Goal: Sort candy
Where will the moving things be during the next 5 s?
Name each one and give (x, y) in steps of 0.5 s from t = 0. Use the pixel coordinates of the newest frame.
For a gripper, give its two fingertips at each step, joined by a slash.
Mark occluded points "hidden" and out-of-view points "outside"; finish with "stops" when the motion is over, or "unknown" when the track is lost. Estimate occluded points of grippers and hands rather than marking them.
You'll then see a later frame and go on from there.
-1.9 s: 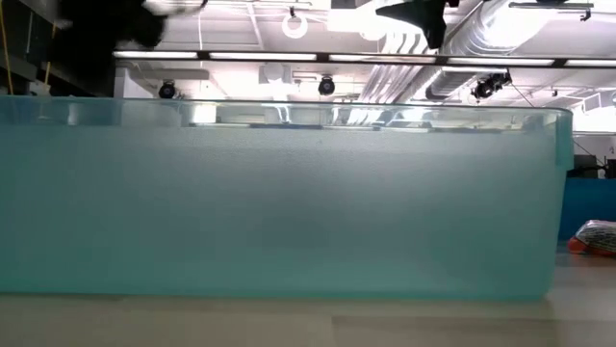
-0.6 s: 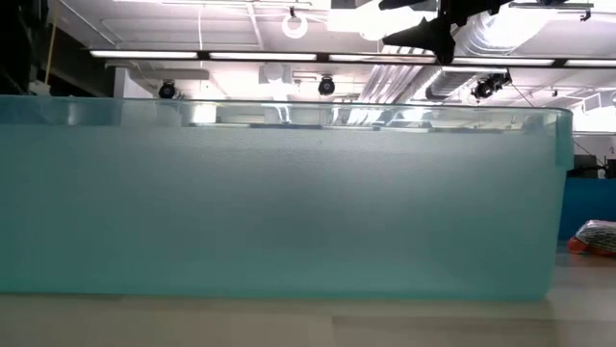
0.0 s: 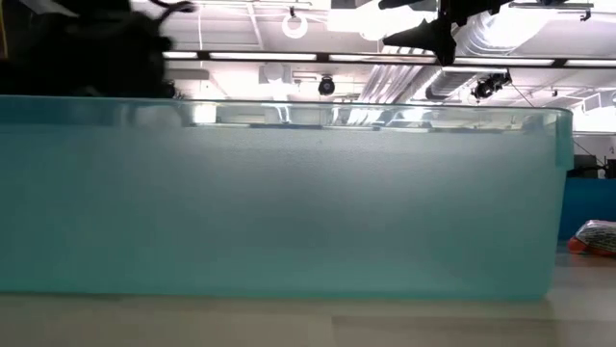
pinkish-red candy packet: hidden hidden hidden hidden hidden hidden hidden (259, 15) (272, 20) (286, 25) hidden
robot's left gripper: outside (128, 209)/(128, 209) (76, 179)/(78, 179) (64, 199)/(94, 196) (45, 231)/(87, 233) (80, 202)/(83, 202) (214, 38)/(214, 38) (272, 1)/(272, 1) (293, 14)/(293, 14) (293, 14)/(293, 13) (284, 19)/(287, 1)
robot's right gripper: (380, 8)/(384, 41) (379, 7)/(384, 42) (381, 12)/(386, 47) (383, 21)/(389, 53) (383, 23)/(390, 55) (384, 24)/(390, 56) (381, 14)/(387, 48) outside/(368, 28) (292, 18)/(307, 42) (278, 28)/(291, 43) (316, 48)/(317, 48)

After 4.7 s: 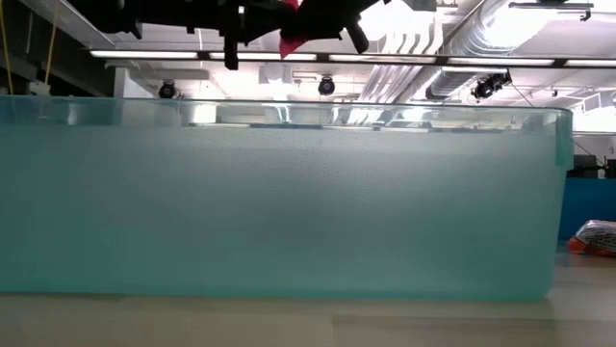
orange and silver candy packet: (596, 238) (596, 238) (596, 238) (596, 238) (596, 238) (596, 238) (596, 238) (596, 238) (516, 134) (451, 51) hidden
robot's left gripper: (292, 18)/(293, 13) (258, 48)/(264, 27) (238, 69)/(248, 47) (240, 77)/(251, 55) (241, 77)/(251, 54) (241, 77)/(251, 54) (241, 77)/(251, 54) (241, 77)/(251, 54) (241, 77)/(251, 54) (242, 75)/(252, 52) (247, 63)/(254, 34)
robot's right gripper: (285, 37)/(286, 39) (368, 59)/(368, 59) (472, 154)/(472, 154) (464, 181)/(473, 187) (440, 114)/(460, 142) (540, 1)/(537, 71) (604, 197)/(591, 204) (595, 253)/(592, 247) (530, 122)/(530, 123) (404, 29)/(404, 29) outside

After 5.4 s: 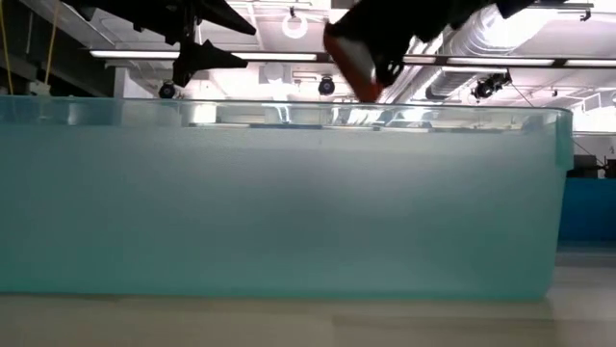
robot's left gripper: (247, 63)/(254, 34) (246, 64)/(254, 36) (246, 65)/(254, 38) (245, 67)/(254, 40) (244, 68)/(254, 44) (244, 69)/(253, 45) (241, 75)/(251, 52) stops
robot's right gripper: (332, 36)/(332, 36) (343, 157)/(343, 158) (373, 177)/(367, 189) (449, 81)/(433, 107) outside outside outside outside (494, 36)/(494, 36) outside (435, 66)/(435, 66)

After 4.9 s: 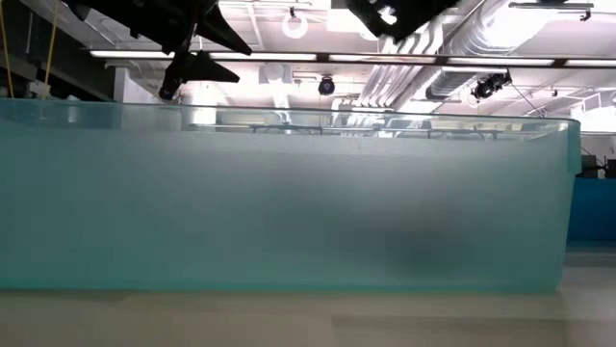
red-orange candy packet: hidden hidden hidden hidden hidden hidden (609, 162) (494, 59) (398, 9) (365, 68) (401, 190)
robot's right gripper: (393, 38)/(393, 38) (614, 140)/(614, 140) outside outside outside outside outside (470, 47)/(470, 47) outside (329, 6)/(329, 6) (382, 217)/(382, 217)

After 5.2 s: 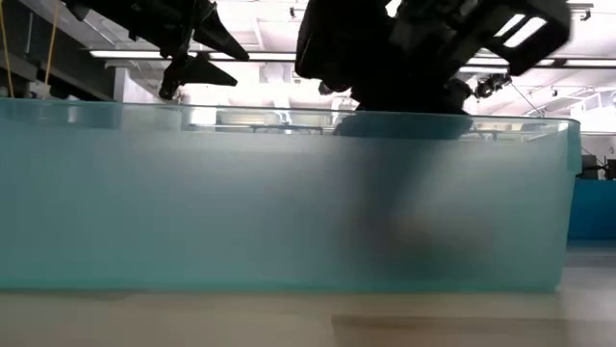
red-orange candy packet: (423, 236) (431, 248) stops
robot's left gripper: (237, 82)/(247, 60) (237, 82)/(247, 60) (237, 82)/(247, 60) (177, 102)/(191, 88) (70, 182)/(79, 189) (48, 206)/(54, 217) (72, 199)/(72, 199) (139, 127)/(139, 127) (89, 187)/(93, 187) (87, 207)/(91, 209) (79, 220)/(80, 221)
robot's right gripper: (367, 222)/(367, 222) (385, 133)/(347, 151) (453, 104)/(428, 115) (472, 112)/(475, 130) (459, 130)/(464, 148) (454, 131)/(460, 147) stops

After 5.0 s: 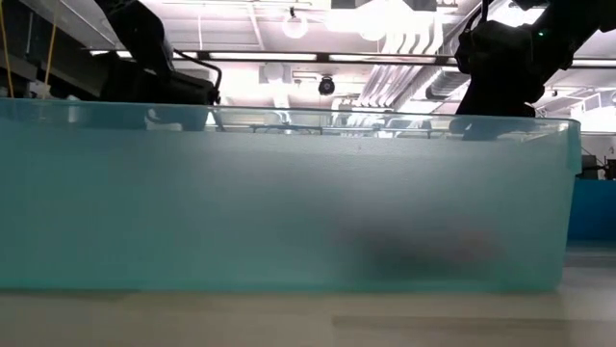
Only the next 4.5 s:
small orange candy packet: hidden hidden hidden hidden hidden hidden (216, 44) (208, 108) (200, 172) (199, 216)
robot's left gripper: (79, 220)/(79, 220) (110, 180)/(110, 180) (113, 178)/(115, 176) (91, 208)/(94, 212) (98, 223)/(100, 225) (164, 147)/(164, 147) (239, 27)/(239, 27) (262, 18)/(262, 18) (250, 164)/(250, 164) (244, 206)/(244, 205)

